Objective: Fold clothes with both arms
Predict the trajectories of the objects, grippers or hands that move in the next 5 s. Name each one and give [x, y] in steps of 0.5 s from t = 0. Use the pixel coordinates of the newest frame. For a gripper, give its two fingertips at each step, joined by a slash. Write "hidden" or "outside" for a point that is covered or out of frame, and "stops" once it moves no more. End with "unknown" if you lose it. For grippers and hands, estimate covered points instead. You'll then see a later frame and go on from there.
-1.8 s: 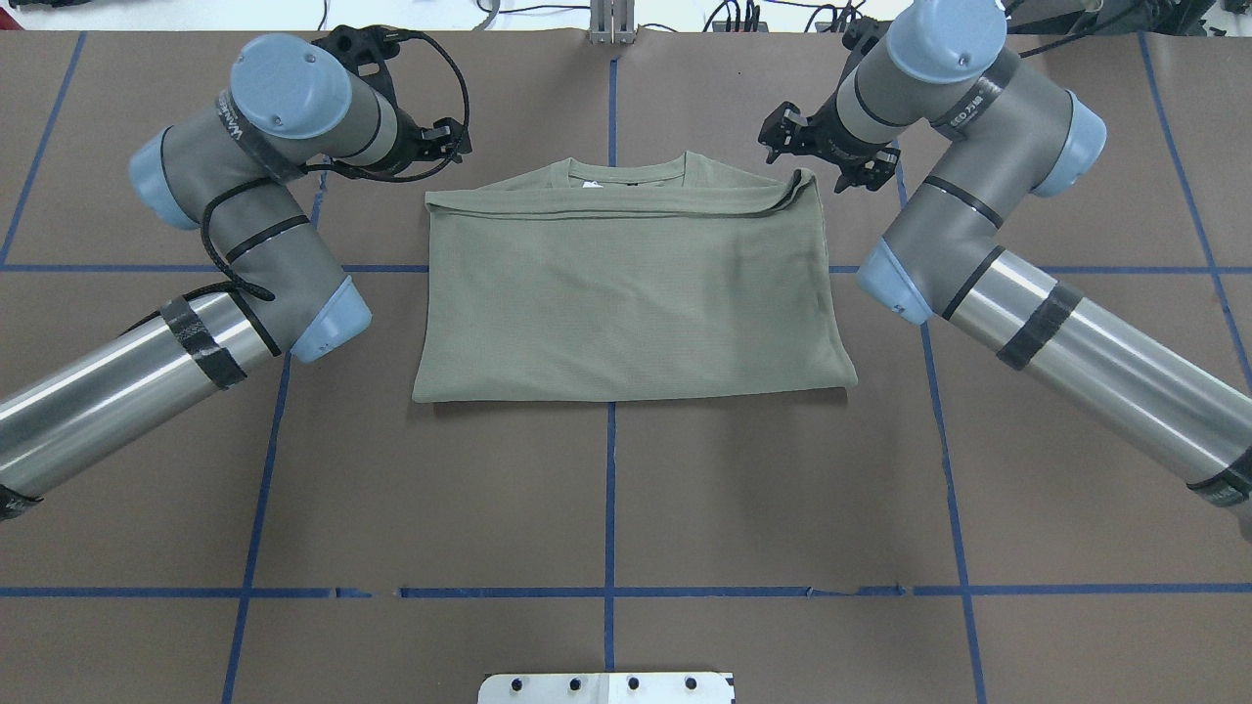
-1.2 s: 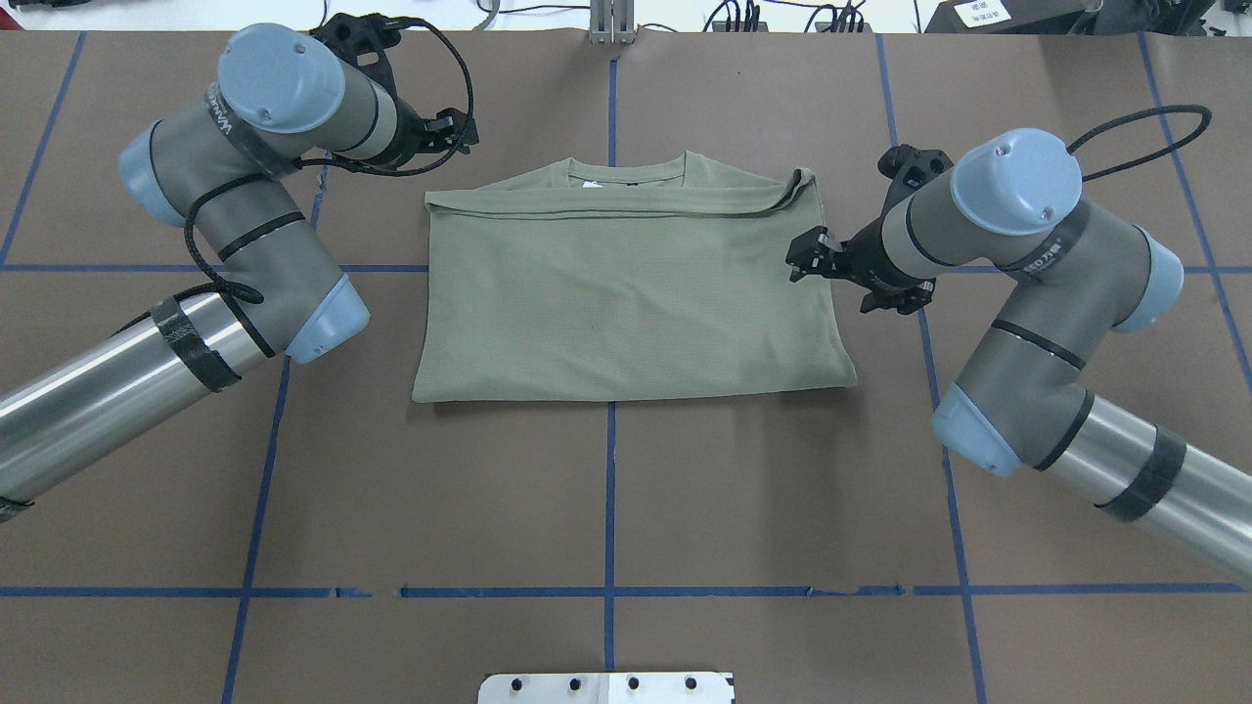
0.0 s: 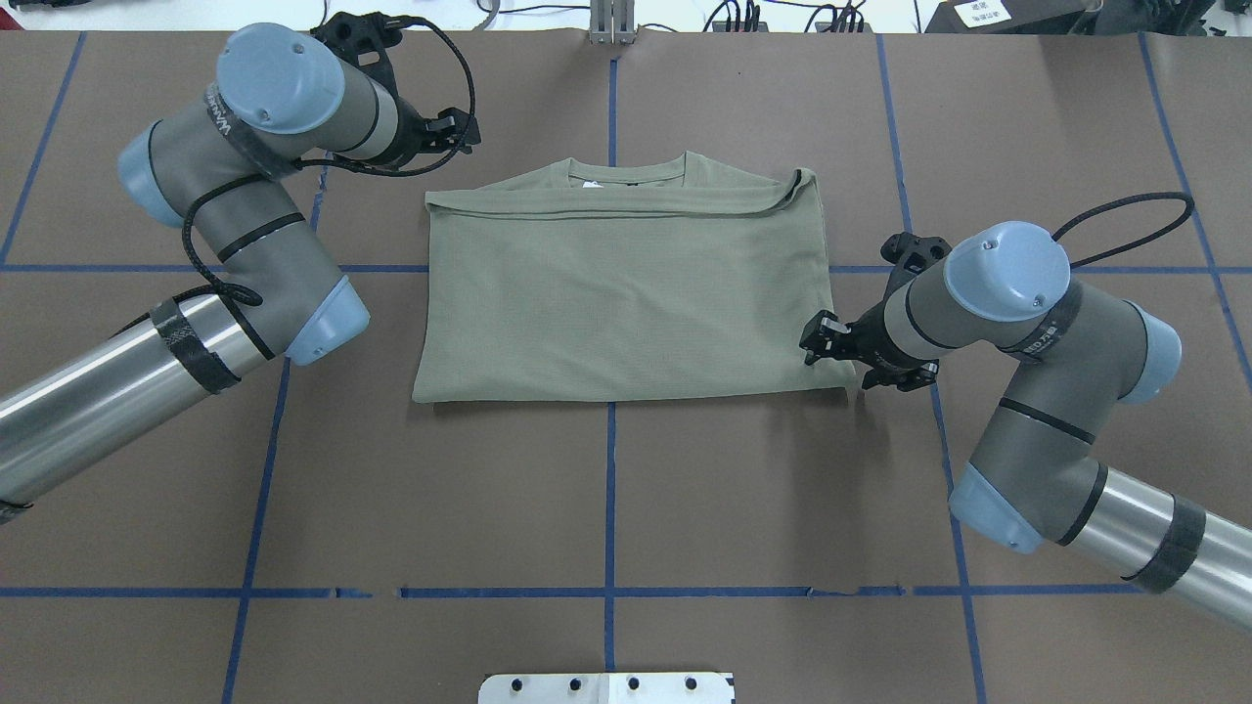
olive green T-shirt: [630, 287] [630, 287] [649, 306] [711, 364] [773, 453] [780, 463] [780, 463] [780, 463] [780, 463] [780, 463] [767, 455]
robot's left gripper: [399, 162]/[466, 147] [399, 163]/[466, 148] [400, 162]/[468, 147] [405, 160]/[473, 144] [410, 167]/[478, 151] [440, 225]/[508, 211] [463, 341]/[529, 314] [497, 423]/[560, 387] [499, 447]/[556, 413] [510, 441]/[541, 423] [523, 423]/[526, 421]
robot's right gripper: [809, 357]/[864, 380] [832, 374]/[844, 380] [866, 415]/[867, 415] [914, 565]/[916, 565] [927, 687]/[931, 688] [888, 574]/[951, 590] [876, 407]/[949, 439] [874, 358]/[945, 393] stops

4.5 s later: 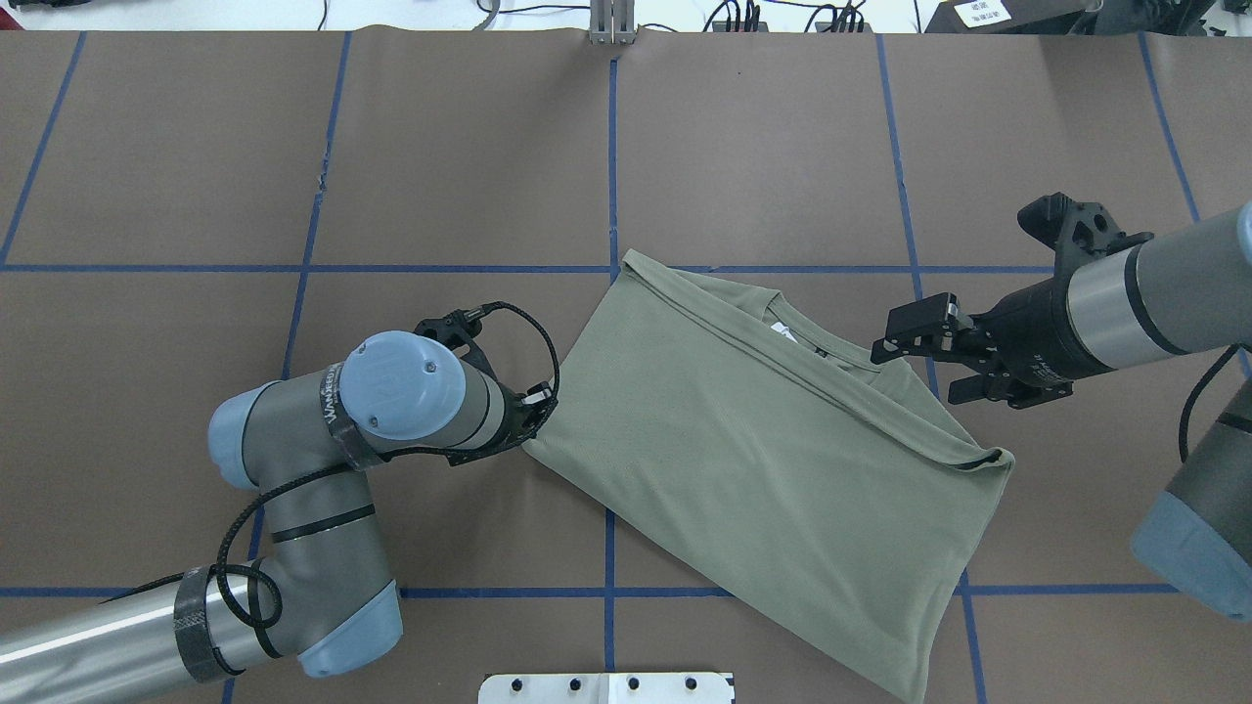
olive green T-shirt: [780, 463] [766, 454] [737, 432] [681, 387] [641, 347] [633, 331] stops
robot's left gripper: [513, 440]/[538, 425] [522, 421]/[526, 419] [491, 354]/[494, 352] [473, 248]/[476, 246] [504, 155]/[507, 153] [532, 129]/[536, 128] [494, 113]/[551, 105] [437, 116]/[504, 109] [383, 149]/[456, 147] [360, 166]/[435, 167] [360, 170]/[435, 171]
robot's right gripper: [874, 356]/[945, 392] [875, 356]/[946, 392] [877, 356]/[948, 393] [876, 356]/[946, 392] [881, 347]/[951, 384] [881, 345]/[951, 381] [881, 339]/[950, 375] [865, 339]/[936, 367] [785, 346]/[863, 359] [701, 407]/[779, 401] [699, 454]/[772, 437]

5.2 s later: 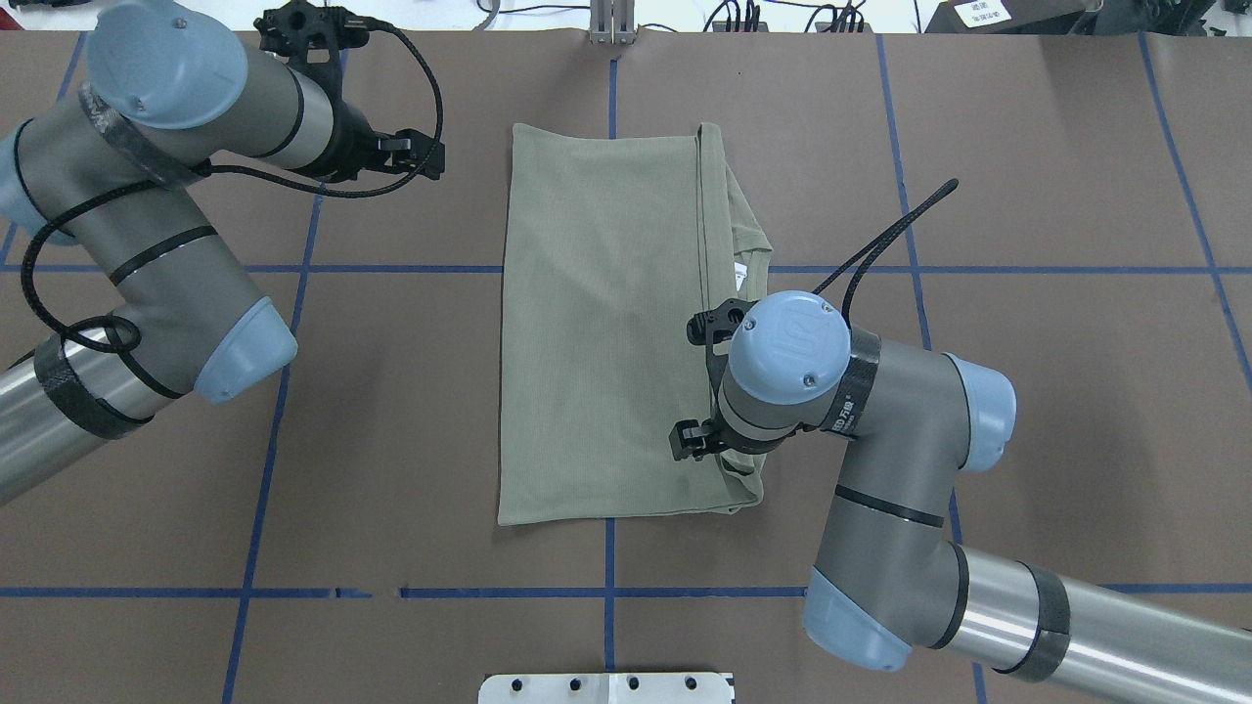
robot's right gripper: [702, 466]/[775, 448] [713, 480]/[785, 461] [733, 481]/[804, 462] [803, 468]/[873, 446] [807, 429]/[879, 406] [722, 388]/[792, 366] [720, 396]/[788, 373] [730, 402]/[798, 380] [734, 404]/[801, 381] [755, 404]/[822, 382] [802, 396]/[871, 374]

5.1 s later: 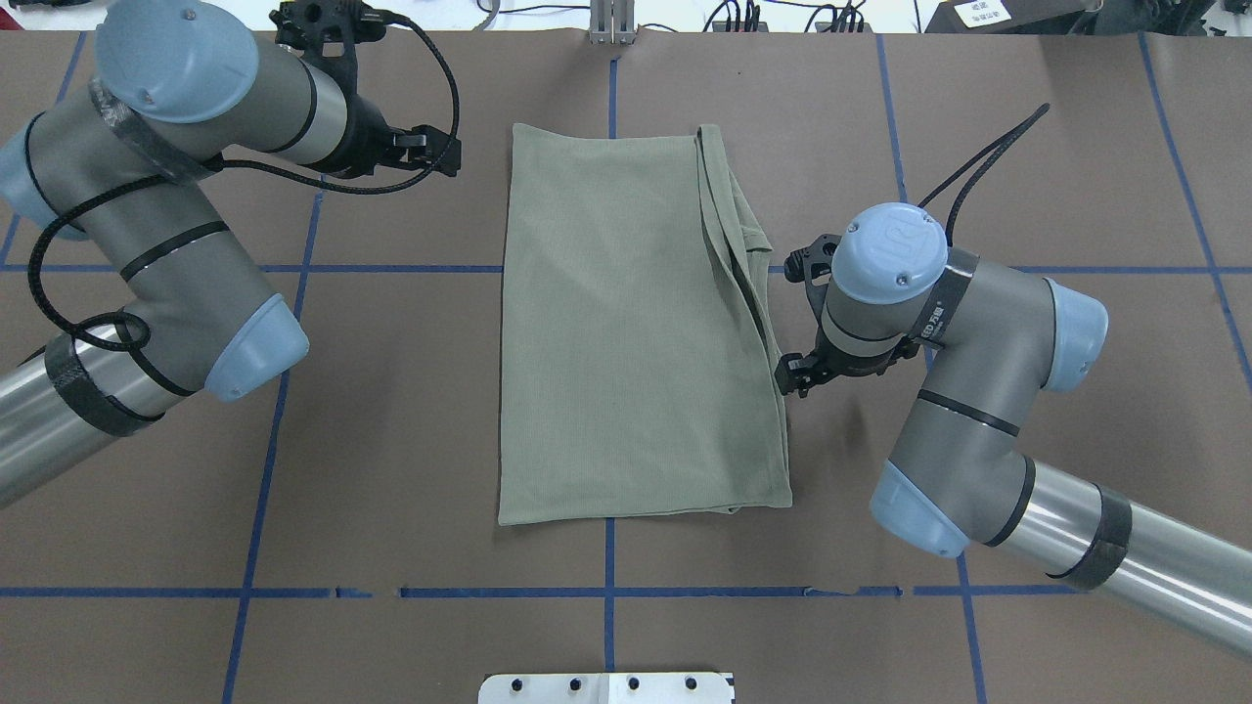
robot's left gripper: [376, 166]/[452, 167] [382, 163]/[458, 165] [380, 158]/[457, 160] [381, 156]/[457, 158] [382, 155]/[459, 157] [387, 154]/[463, 156] [390, 161]/[466, 161] [457, 307]/[530, 289] [502, 465]/[570, 434] [486, 499]/[553, 466] [494, 511]/[553, 482]
robot's right gripper: [801, 389]/[870, 368] [755, 329]/[825, 309] [707, 287]/[771, 267] [716, 263]/[779, 242] [736, 247]/[799, 225] [783, 234]/[844, 211] [756, 207]/[820, 186] [774, 210]/[846, 189] [822, 264]/[902, 249] [824, 291]/[905, 276] [822, 294]/[903, 281]

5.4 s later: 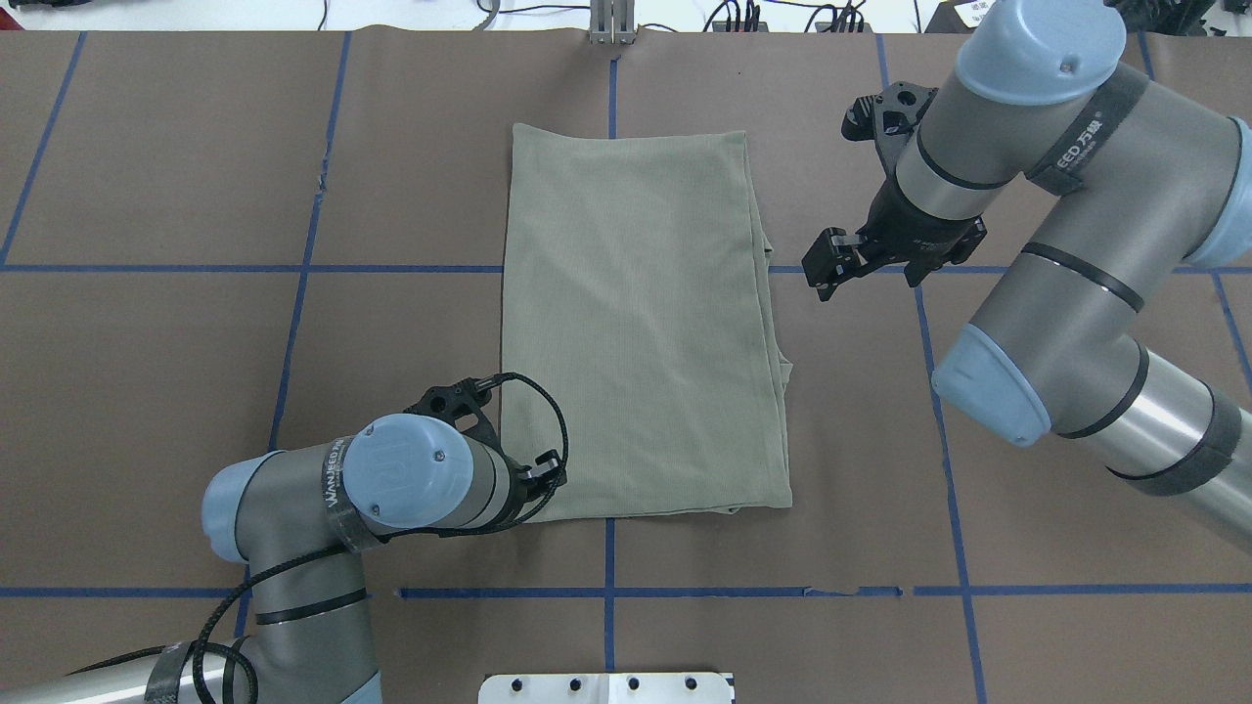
robot's left gripper: [503, 510]/[548, 487] [526, 497]/[533, 494] [532, 502]/[536, 500] [534, 509]/[538, 507] [535, 514]/[538, 513] stops
robot's right gripper: [823, 294]/[903, 281] [822, 294]/[903, 280] [793, 335]/[876, 331] [726, 444]/[810, 454] [708, 491]/[787, 517] [715, 488]/[785, 531] [723, 490]/[790, 533] [722, 499]/[788, 541] [720, 503]/[786, 544] [733, 514]/[771, 538] [738, 521]/[755, 532]

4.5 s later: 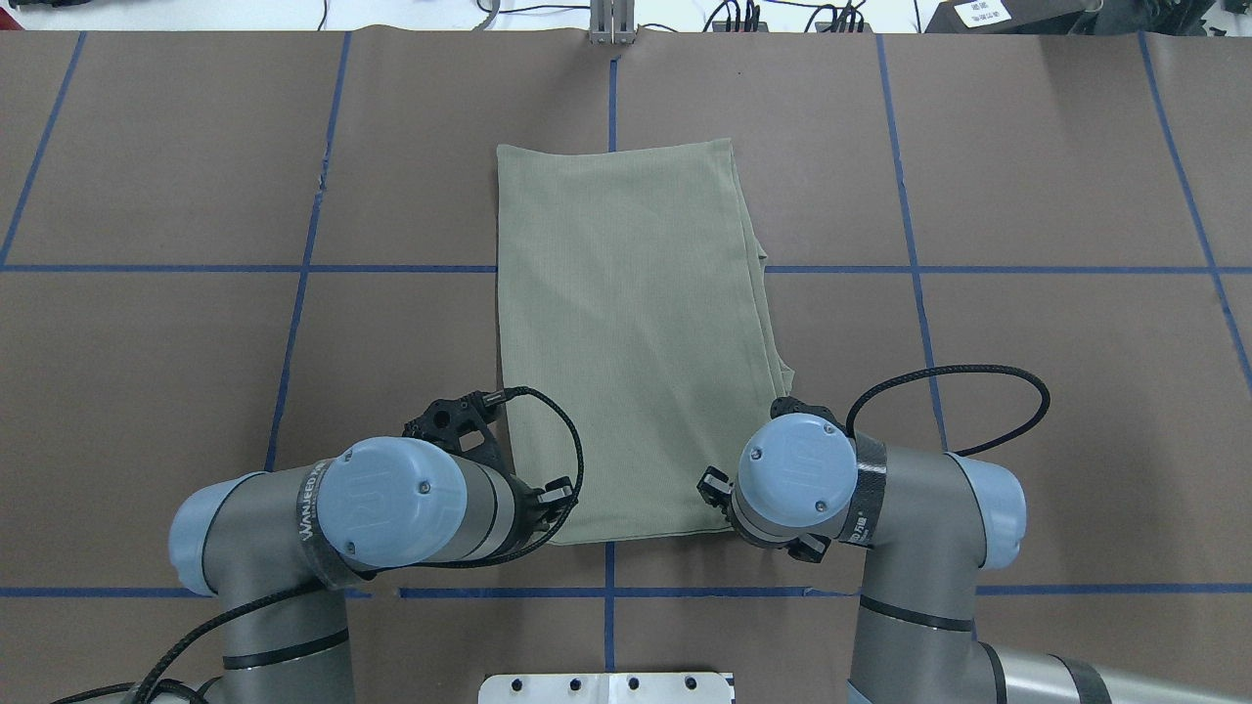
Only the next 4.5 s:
olive green T-shirt: [638, 346] [638, 348] [637, 350] [633, 371] [628, 389] [625, 402] [630, 356] [633, 337] [632, 322] [628, 305]
robot's left gripper: [540, 521]/[543, 519] [541, 521]/[544, 520] [541, 521]/[545, 520] [536, 528]/[540, 526] [521, 586]/[525, 584] [517, 570]/[521, 568] [534, 412]/[538, 411] [540, 325]/[543, 323] [539, 273]/[543, 271] [538, 224]/[542, 222]
robot's right gripper: [733, 515]/[771, 538] [739, 522]/[753, 531] [736, 515]/[738, 516] [732, 520]/[733, 521] [721, 563]/[722, 564] [733, 507]/[735, 508] [737, 386]/[739, 387] [728, 301]/[729, 302] [723, 260]/[724, 261] [710, 230]/[712, 231]

